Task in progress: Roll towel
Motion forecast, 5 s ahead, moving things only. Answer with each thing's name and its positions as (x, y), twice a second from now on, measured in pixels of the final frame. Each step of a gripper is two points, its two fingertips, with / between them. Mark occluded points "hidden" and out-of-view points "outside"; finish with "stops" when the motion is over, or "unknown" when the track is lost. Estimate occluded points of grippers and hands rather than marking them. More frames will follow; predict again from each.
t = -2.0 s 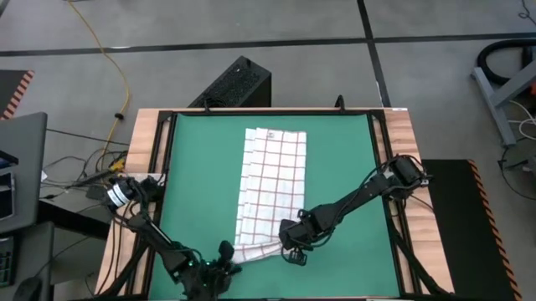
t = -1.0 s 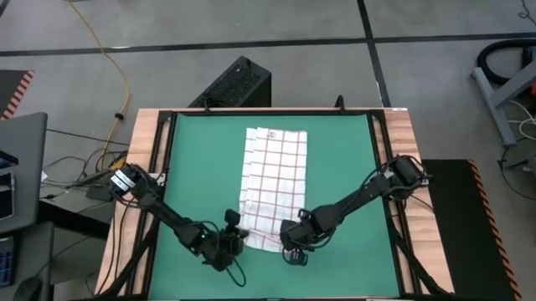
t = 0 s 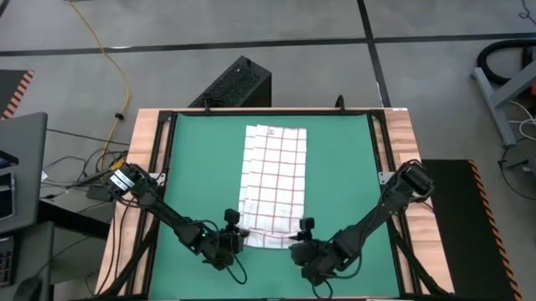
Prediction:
robot's right gripper: (289, 248)/(288, 238) (293, 237)/(295, 229) (299, 240)/(301, 231) (290, 246)/(291, 237) (295, 247)/(294, 236) (300, 245)/(300, 234) (293, 254)/(291, 241) (297, 248)/(295, 235) (298, 243)/(298, 235) (298, 245)/(298, 244) (299, 253)/(299, 252)

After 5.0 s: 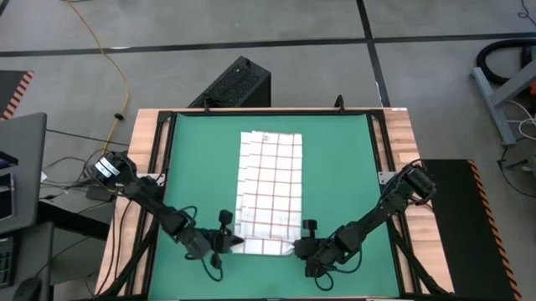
white towel with red checks: (269, 194) (274, 198) (271, 201) (261, 206) (262, 205) (262, 204) (262, 203) stops
robot's left gripper: (246, 242)/(246, 242) (248, 244)/(248, 244) (245, 253)/(245, 253) (241, 265)/(241, 265) (243, 272)/(243, 272) (252, 266)/(252, 266) (252, 243)/(252, 243) (248, 237)/(248, 237) (247, 237)/(247, 237) (242, 236)/(242, 236) (240, 229)/(240, 229)
robot's right gripper: (299, 253)/(299, 252) (300, 257)/(300, 256) (300, 249)/(300, 248) (298, 235)/(298, 234) (302, 236)/(302, 235) (294, 239)/(295, 239) (294, 240)/(294, 239) (294, 230)/(296, 227) (294, 230)/(296, 225) (293, 231)/(295, 222) (290, 219)/(290, 209)

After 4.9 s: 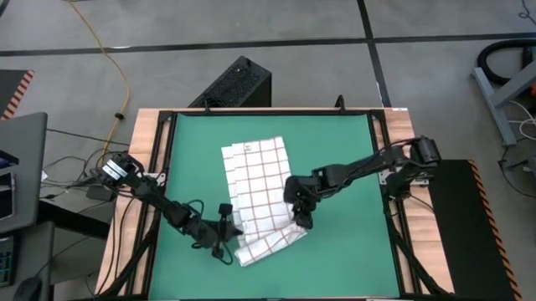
white towel with red checks: (261, 199) (261, 199) (261, 198) (261, 198) (264, 201) (268, 203) stops
robot's left gripper: (240, 230)/(240, 230) (240, 229)/(240, 229) (240, 229)/(240, 229) (240, 229)/(240, 229) (240, 230)/(240, 230) (250, 216)/(250, 216) (266, 237)/(266, 237) (261, 236)/(261, 236) (257, 247)/(257, 247) stops
robot's right gripper: (291, 222)/(291, 213) (293, 240)/(290, 228) (293, 241)/(291, 227) (293, 237)/(293, 236) (299, 251)/(299, 250) (299, 249)/(299, 248) (299, 249)/(299, 248) (303, 256)/(303, 255) (299, 246)/(300, 245) stops

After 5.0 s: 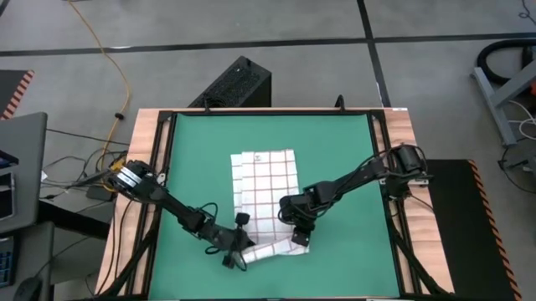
robot's left gripper: (255, 245)/(255, 245) (253, 234)/(253, 234) (251, 260)/(251, 260) (251, 251)/(251, 251) (245, 240)/(245, 240) (242, 238)/(242, 238) (241, 238)/(241, 238) stops
robot's right gripper: (297, 245)/(297, 244) (295, 246)/(295, 246) (294, 246)/(295, 245) (294, 245)/(294, 245) (292, 245)/(292, 242) (291, 238)/(291, 235) (293, 244)/(293, 241) (294, 231)/(294, 223) (291, 213)/(292, 208) (290, 195)/(291, 191) (291, 202)/(291, 197)

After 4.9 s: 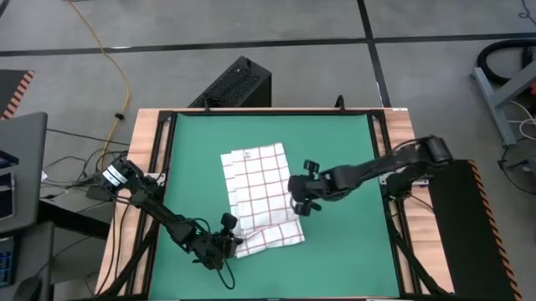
white towel with red checks: (262, 201) (262, 201) (262, 201) (260, 199) (263, 204) (265, 208) (265, 209) (270, 212) (260, 209) stops
robot's left gripper: (238, 241)/(238, 241) (238, 241)/(238, 241) (238, 241)/(238, 241) (238, 242)/(238, 242) (251, 233)/(251, 233) (260, 220)/(260, 220) (259, 236)/(259, 236) (257, 238)/(257, 238) (254, 241)/(254, 241) stops
robot's right gripper: (291, 190)/(292, 186) (294, 242)/(292, 233) (292, 241)/(290, 227) (299, 231)/(298, 226) (297, 241)/(297, 240) (297, 244)/(297, 243) (298, 246)/(297, 245) (298, 251)/(298, 250) (296, 235)/(296, 234) (293, 226)/(293, 226) (293, 229)/(293, 228)

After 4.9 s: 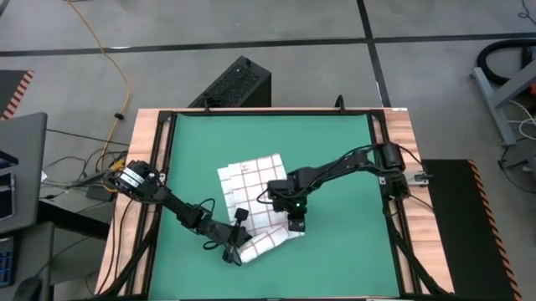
robot's left gripper: (254, 241)/(254, 241) (250, 236)/(250, 236) (248, 262)/(248, 262) (250, 249)/(250, 249) (245, 238)/(245, 238) (240, 236)/(240, 236) (238, 235)/(238, 235) (237, 234)/(237, 234) stops
robot's right gripper: (293, 228)/(293, 227) (293, 229)/(293, 228) (290, 230)/(290, 229) (290, 230)/(290, 230) (291, 231)/(291, 230) (290, 232)/(290, 228) (290, 228)/(289, 223) (297, 227)/(295, 222) (299, 242)/(297, 233) (291, 241)/(287, 225) (288, 239)/(286, 223)

